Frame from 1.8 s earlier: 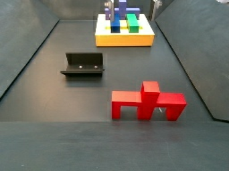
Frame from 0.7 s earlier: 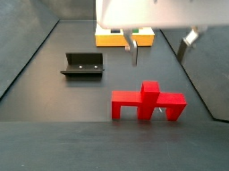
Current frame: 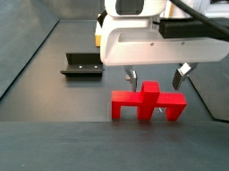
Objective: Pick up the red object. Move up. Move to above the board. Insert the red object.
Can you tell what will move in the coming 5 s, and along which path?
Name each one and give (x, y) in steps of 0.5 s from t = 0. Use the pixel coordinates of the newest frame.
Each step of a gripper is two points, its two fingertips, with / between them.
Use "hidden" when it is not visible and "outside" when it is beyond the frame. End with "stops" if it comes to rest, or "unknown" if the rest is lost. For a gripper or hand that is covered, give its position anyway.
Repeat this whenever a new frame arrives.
red three-legged block: (148, 101) (148, 101) (148, 101) (148, 101) (149, 101) (149, 100) (152, 95) (155, 88) (164, 62) (172, 20) (161, 1)
gripper: (134, 88)/(173, 86) (135, 89)/(174, 88) (136, 93)/(175, 92) (136, 94)/(175, 94) (146, 93)/(163, 93) (141, 93)/(159, 93) (142, 92)/(160, 92) (143, 89)/(160, 88) (147, 65)/(167, 65) outside outside

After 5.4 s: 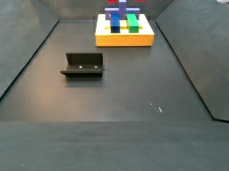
red three-legged block: (140, 0) hidden hidden hidden hidden (124, 1) (124, 4) (124, 7) stops

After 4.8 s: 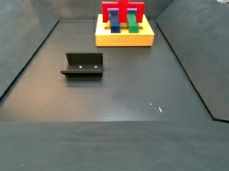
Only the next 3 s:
red three-legged block: (123, 8) (123, 7) (124, 9) (124, 9) (126, 10) (126, 14) (126, 16)
gripper: outside outside outside/(129, 0) outside (120, 0)/(130, 1) (120, 7)/(130, 6) (120, 8)/(129, 8)

